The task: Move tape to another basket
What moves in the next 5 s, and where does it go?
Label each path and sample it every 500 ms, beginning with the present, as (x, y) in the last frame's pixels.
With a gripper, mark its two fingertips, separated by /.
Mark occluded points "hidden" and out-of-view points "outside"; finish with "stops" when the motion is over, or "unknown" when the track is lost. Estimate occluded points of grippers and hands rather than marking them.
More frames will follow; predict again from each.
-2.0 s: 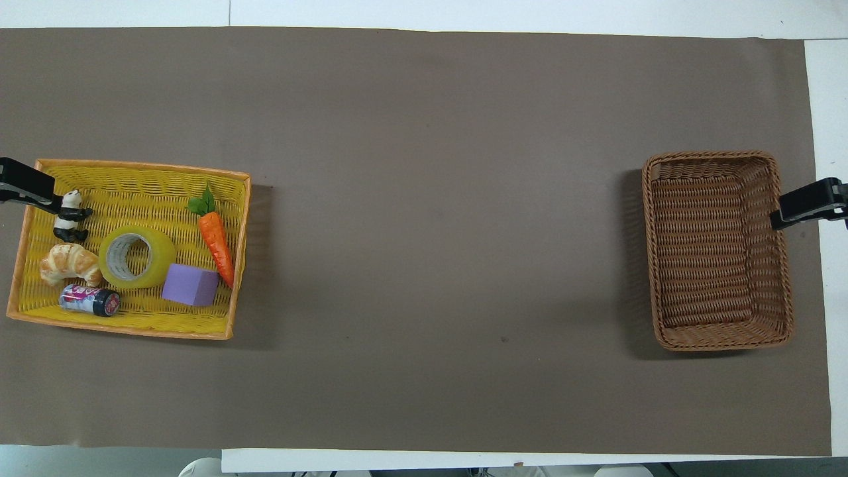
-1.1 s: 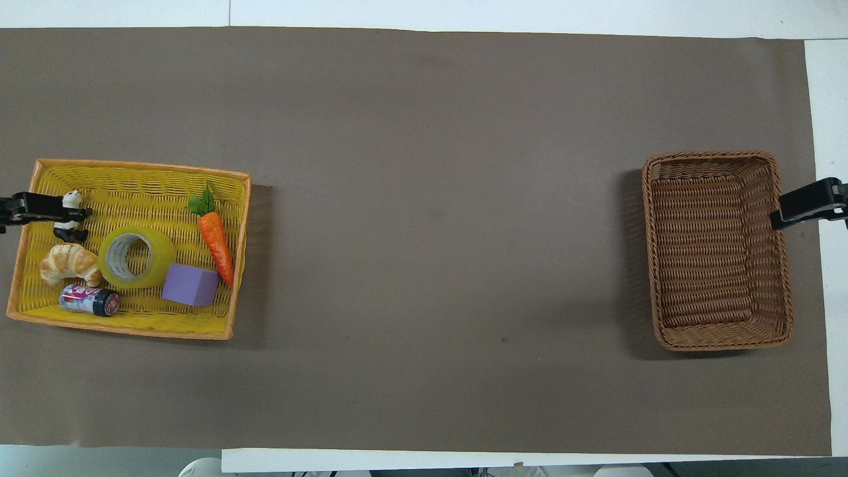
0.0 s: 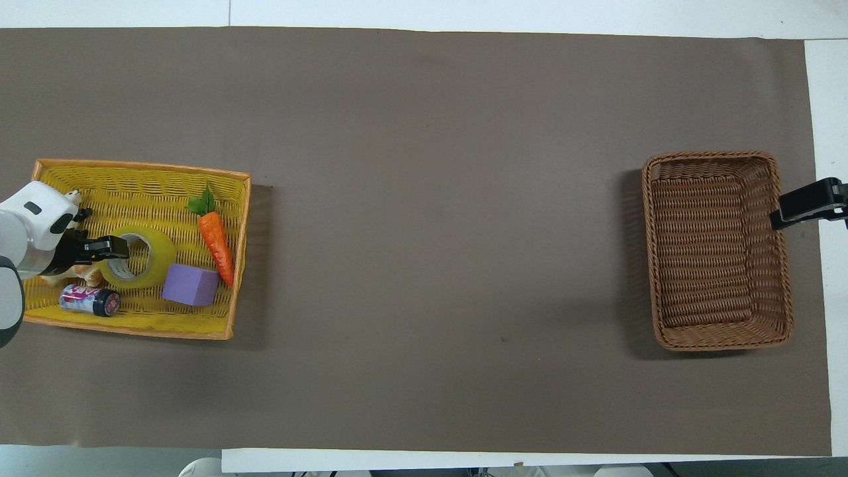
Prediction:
yellow tape roll: (136, 257) (136, 257) (136, 257) (136, 257) (138, 257) (143, 250) (150, 217) (273, 175) (370, 189) stops
robot's left gripper: (134, 250)/(100, 256) (132, 253)/(98, 260) (140, 254)/(110, 261) (142, 257)/(113, 263) (149, 259)/(120, 264) (147, 259)/(135, 261) (127, 213)/(115, 216) (288, 190)/(276, 194) (359, 199)/(347, 204) stops
robot's right gripper: (847, 222)/(778, 221) (847, 222)/(778, 221) (847, 222)/(778, 221) (847, 222)/(778, 221) (847, 222)/(778, 221) (847, 222)/(778, 221) (847, 222)/(778, 221) (847, 222)/(778, 221) outside/(800, 243) (799, 228)/(747, 227) (554, 168)/(528, 145)

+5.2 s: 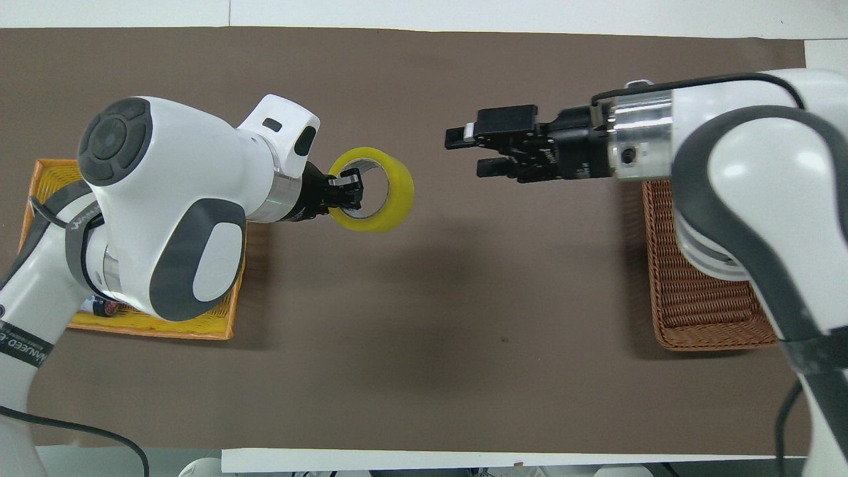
yellow tape roll: (371, 189) (371, 189) (371, 189) (375, 190) (380, 191) (459, 182) (624, 196) (727, 240) (715, 248) (714, 249) (721, 247)
robot's left gripper: (360, 200)/(348, 204) (360, 200)/(348, 204) (359, 200)/(347, 205) (361, 202)/(349, 207) (365, 189)/(329, 205) (199, 169)/(143, 195) (81, 181)/(17, 189) (60, 181)/outside (35, 178)/outside (35, 181)/outside (36, 172)/outside
robot's right gripper: (486, 167)/(457, 142) (449, 176)/(418, 155) (426, 187)/(392, 169) (414, 191)/(394, 183) (423, 192)/(404, 182) (498, 180)/(483, 171) (695, 204)/(689, 198) (756, 247)/(752, 247) (739, 253)/(733, 253) (740, 252)/(733, 253) (773, 233)/(753, 245)

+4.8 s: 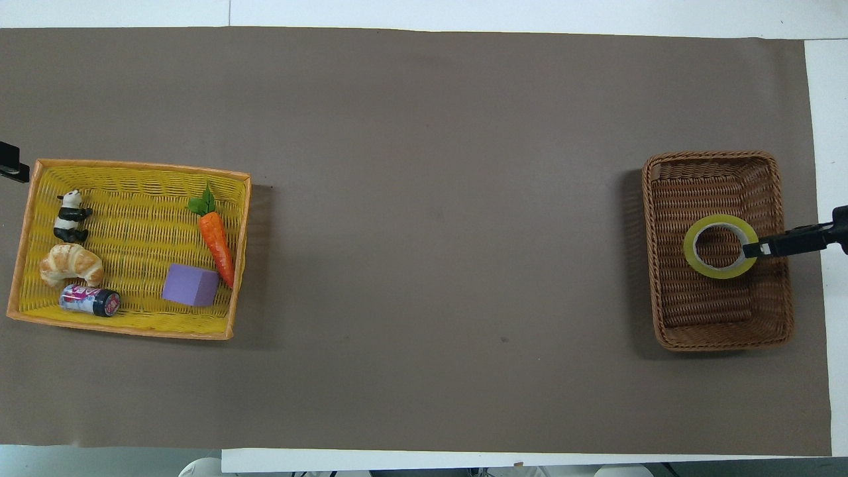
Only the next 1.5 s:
robot's right gripper: (762, 244)/(747, 251) (797, 204)/(762, 225) (843, 226)/(778, 229) outside/(811, 209)

